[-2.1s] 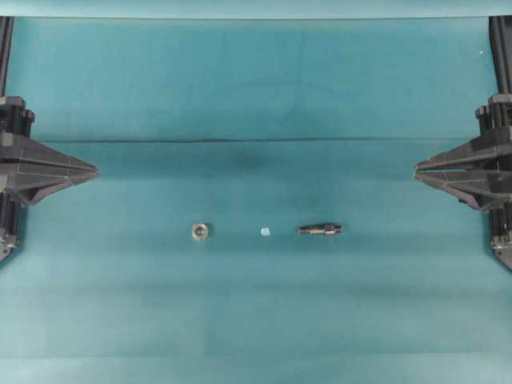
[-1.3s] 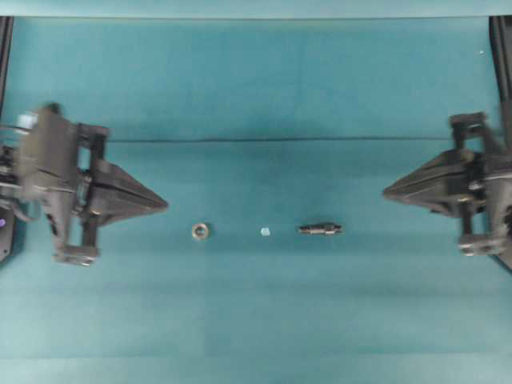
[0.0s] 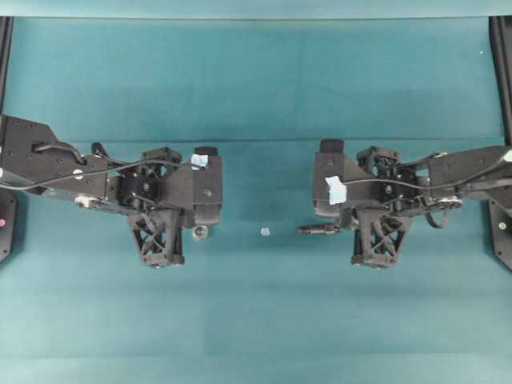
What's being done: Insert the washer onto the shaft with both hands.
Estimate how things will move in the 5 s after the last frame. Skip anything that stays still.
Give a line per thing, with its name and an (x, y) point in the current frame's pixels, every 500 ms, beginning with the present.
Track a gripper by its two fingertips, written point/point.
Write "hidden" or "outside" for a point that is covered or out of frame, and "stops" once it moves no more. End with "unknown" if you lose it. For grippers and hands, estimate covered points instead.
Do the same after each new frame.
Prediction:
robot's left gripper: (206, 220)/(206, 221) (200, 198)/(202, 248) (198, 205)/(199, 252) (204, 207)/(206, 253) (207, 207)/(209, 253) (206, 207)/(209, 253) (207, 207)/(209, 253) (207, 207)/(209, 253) (207, 213)/(209, 245) (208, 221)/(209, 238) (209, 221)/(210, 238)
robot's right gripper: (338, 222)/(338, 219) (334, 248)/(335, 196) (333, 251)/(333, 200) (331, 254)/(332, 205) (328, 255)/(328, 206) (330, 254)/(330, 207) (329, 253)/(330, 206) (328, 252)/(329, 206) (328, 234)/(328, 224) (328, 227)/(328, 222) (328, 227)/(328, 222)

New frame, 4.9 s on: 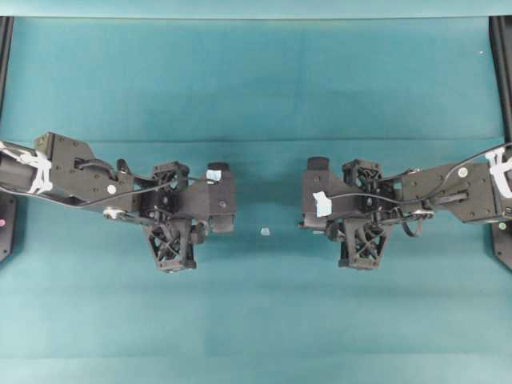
silver metal washer: (201, 229) (204, 223) (218, 210) (225, 208) (238, 212) (252, 217) (258, 222) (265, 223) (275, 223) (283, 221) (283, 222)
dark metal shaft: (320, 226) (312, 222) (292, 225) (290, 225) (286, 227) (283, 226) (282, 225) stops
robot's left gripper: (209, 221)/(209, 238) (214, 210)/(215, 228) (221, 199)/(223, 217) (228, 195)/(229, 214) (240, 199)/(242, 217) (255, 207)/(256, 225) (260, 211)/(261, 230) (266, 213)/(267, 231) (278, 213)/(280, 231) (285, 215)/(287, 233) (282, 216)/(284, 234)
robot's right gripper: (328, 227)/(328, 222) (318, 223)/(318, 218) (302, 227)/(302, 222) (300, 227)/(299, 222) (296, 232)/(296, 226) (292, 228)/(292, 223) (291, 227)/(291, 222) (291, 228)/(291, 223) (290, 226)/(290, 221) stops

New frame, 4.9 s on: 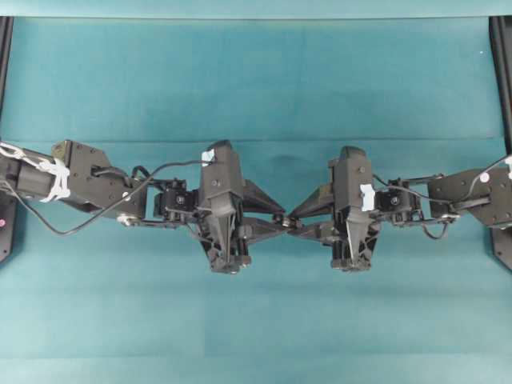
robot's left gripper: (281, 217)/(283, 235) (286, 215)/(288, 233) (286, 215)/(288, 233) (283, 202)/(289, 246) (283, 205)/(288, 250) (250, 204)/(253, 250) (222, 209)/(224, 254) (224, 207)/(221, 254) (220, 209)/(217, 255) stops

